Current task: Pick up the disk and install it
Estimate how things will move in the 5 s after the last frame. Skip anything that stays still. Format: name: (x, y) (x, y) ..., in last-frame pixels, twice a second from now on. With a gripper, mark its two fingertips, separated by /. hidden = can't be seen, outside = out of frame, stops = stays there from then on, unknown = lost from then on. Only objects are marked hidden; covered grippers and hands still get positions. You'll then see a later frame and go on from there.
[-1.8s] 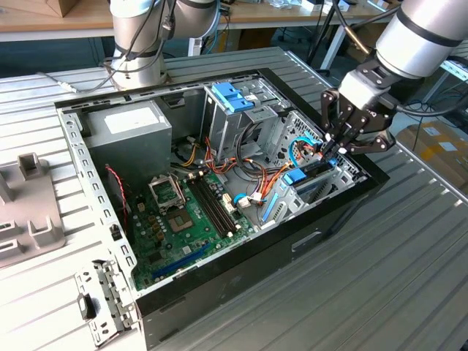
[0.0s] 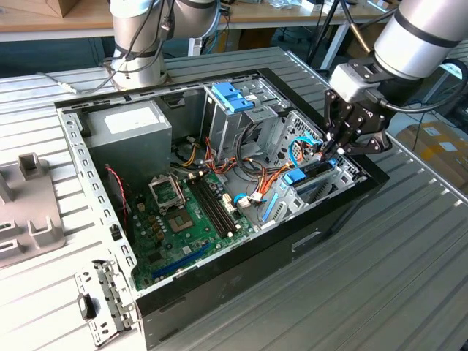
gripper: (330, 152)/(333, 155) (328, 152)/(331, 155) (325, 153)/(327, 156) (323, 154)/(325, 157) (324, 154)/(326, 157) (324, 155)/(326, 158) (323, 156)/(325, 159) stops

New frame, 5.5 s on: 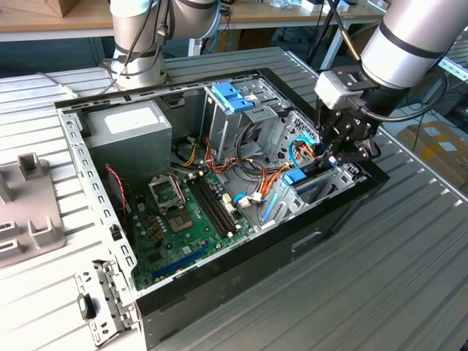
gripper: (320, 154)/(326, 163) (321, 152)/(328, 161) (324, 155)/(324, 155) (324, 156)/(324, 156) (323, 158)/(323, 158) (325, 155)/(325, 155) (331, 149)/(331, 150) (336, 146)/(336, 147) (339, 144)/(339, 145) stops

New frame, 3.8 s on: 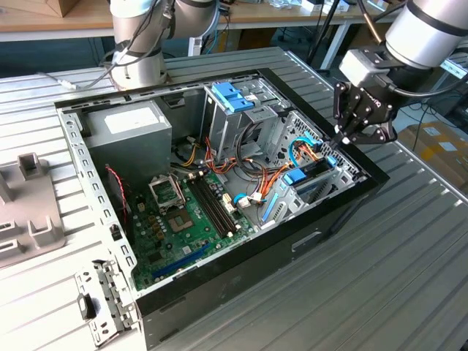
gripper: (338, 145)/(339, 145) (339, 144)/(340, 144) (339, 144)/(340, 144) (340, 144)/(340, 144) (340, 143)/(340, 144) (336, 138)/(344, 149) (334, 136)/(345, 151) (332, 136)/(343, 151) (332, 136)/(343, 150) stops

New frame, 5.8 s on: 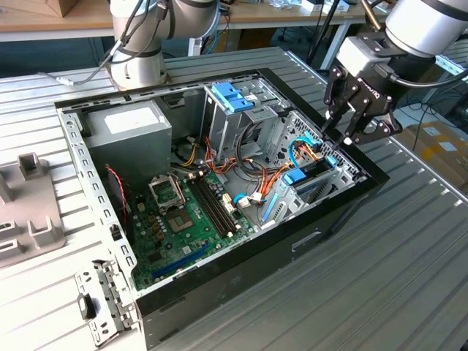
gripper: (329, 131)/(340, 146) (324, 133)/(335, 148) (323, 135)/(334, 150) (320, 138)/(331, 153) (317, 140)/(328, 155) (316, 142)/(327, 157) (315, 143)/(326, 158) (315, 144)/(325, 158) (319, 150)/(321, 153) (319, 150)/(321, 153) (316, 146)/(318, 149)

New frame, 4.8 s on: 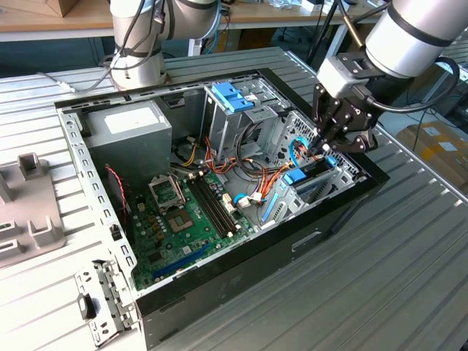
gripper: (316, 147)/(318, 150) (316, 147)/(318, 149) (315, 147)/(317, 150) (316, 149)/(318, 152) (315, 150)/(317, 153) (316, 152)/(318, 155) (317, 154)/(319, 157) (317, 156)/(319, 159) (317, 157)/(319, 160) stops

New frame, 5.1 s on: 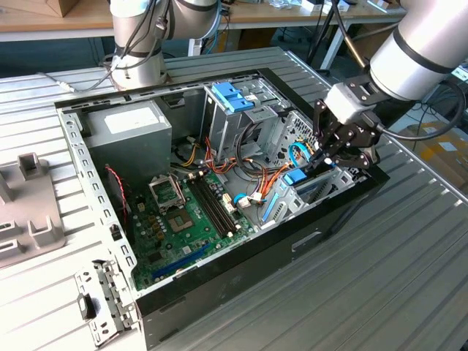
gripper: (318, 160)/(320, 163) (318, 160)/(320, 163) (318, 157)/(323, 164) (321, 149)/(326, 156) (321, 153)/(321, 153) (319, 156)/(319, 156) (317, 158)/(317, 158) (317, 159)/(317, 159) (320, 155)/(320, 155) (327, 147)/(327, 147) (333, 141)/(333, 141)

